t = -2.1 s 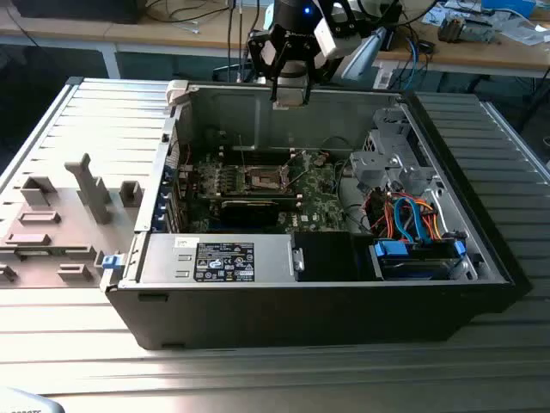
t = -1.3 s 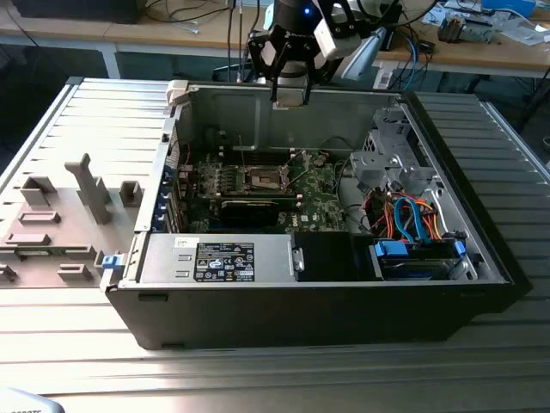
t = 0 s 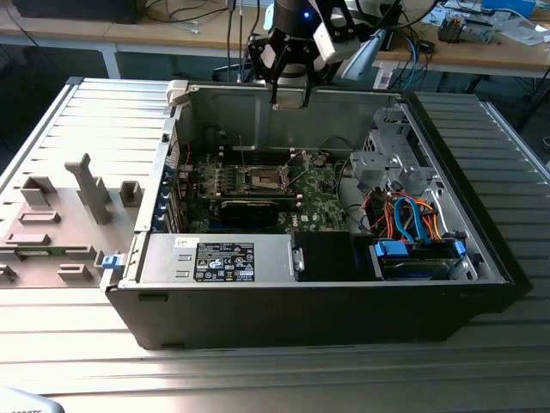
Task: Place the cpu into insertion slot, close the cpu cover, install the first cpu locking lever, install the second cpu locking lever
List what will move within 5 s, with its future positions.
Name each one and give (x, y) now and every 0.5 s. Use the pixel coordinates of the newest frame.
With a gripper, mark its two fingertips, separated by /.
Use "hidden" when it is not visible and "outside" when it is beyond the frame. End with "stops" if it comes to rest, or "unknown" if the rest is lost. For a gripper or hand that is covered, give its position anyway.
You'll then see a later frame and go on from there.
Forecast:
silver cpu chip: (289, 101) (289, 101) (289, 101) (289, 102) (289, 103) (288, 105) (288, 108) (287, 116) (287, 119) (286, 121) (285, 124)
gripper: (302, 104)/(275, 103) (302, 105)/(275, 103) (302, 105)/(275, 104) (302, 106)/(275, 104) (302, 106)/(275, 105) (302, 109)/(275, 108) (301, 111)/(275, 110) (300, 121)/(274, 119) (300, 122)/(274, 121) (299, 124)/(274, 122) (299, 127)/(273, 125)

